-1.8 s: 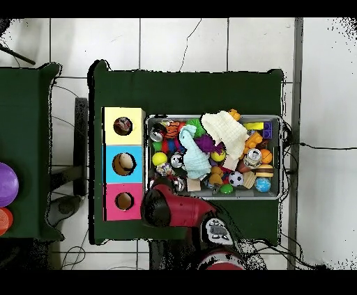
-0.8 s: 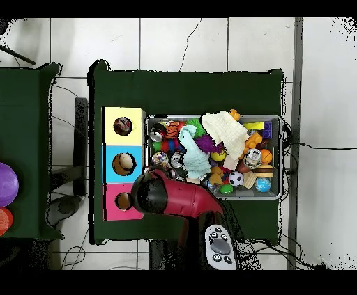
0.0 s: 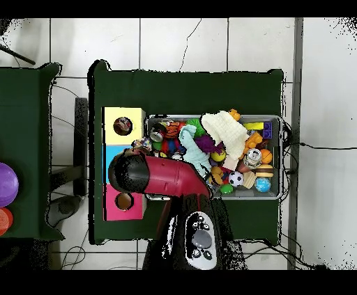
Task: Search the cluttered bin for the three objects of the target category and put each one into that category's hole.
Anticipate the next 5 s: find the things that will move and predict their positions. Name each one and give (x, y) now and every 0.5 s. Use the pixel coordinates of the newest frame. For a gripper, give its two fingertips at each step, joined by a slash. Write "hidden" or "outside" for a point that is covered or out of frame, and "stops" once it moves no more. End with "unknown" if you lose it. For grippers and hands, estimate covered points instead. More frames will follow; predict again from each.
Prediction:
multicolored crumpled paper ball: (142, 147) (132, 132) (119, 133) (111, 130) (108, 125) (115, 119) (129, 114) stops
gripper: (145, 151)/(145, 151) (136, 138)/(136, 138) (119, 136)/(119, 136) (112, 136)/(112, 136) (111, 130)/(111, 130) (118, 124)/(118, 124) (131, 118)/(131, 118) stops

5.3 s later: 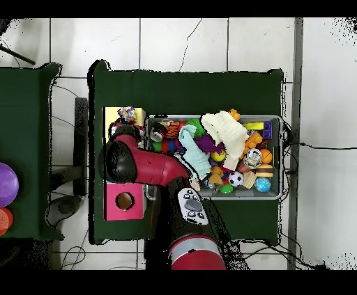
multicolored crumpled paper ball: (127, 115) (127, 117) (127, 119) (126, 119) (126, 120) (124, 123) stops
gripper: (130, 119)/(130, 119) (130, 121)/(130, 121) (129, 122)/(129, 122) (130, 122)/(130, 122) (129, 123)/(129, 123) (128, 125)/(130, 125) (121, 126)/(131, 126) (122, 126)/(131, 126) (129, 127)/(129, 127) stops

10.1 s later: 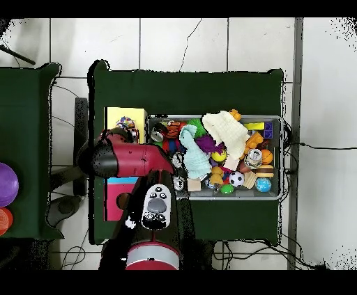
gripper: (124, 128)/(132, 127) (124, 129)/(132, 128) (132, 129)/(142, 129) (140, 128)/(152, 128) (141, 128)/(153, 128) (140, 130)/(152, 130) (138, 133)/(150, 133) (145, 133)/(146, 133) (146, 133)/(146, 133) (134, 130)/(134, 130) (125, 125)/(125, 125)

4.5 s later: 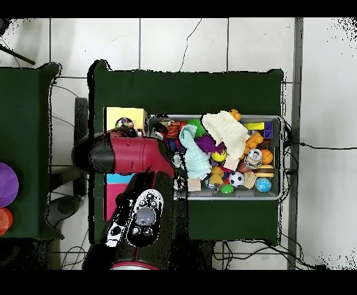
gripper: (136, 130)/(136, 130) (125, 126)/(125, 126) (126, 127)/(126, 127) (128, 130)/(128, 130) (130, 129)/(130, 129) (132, 128)/(132, 128) (132, 127)/(132, 127) (131, 126)/(131, 126) (126, 129)/(126, 129) (122, 125)/(122, 125) (139, 121)/(139, 121)

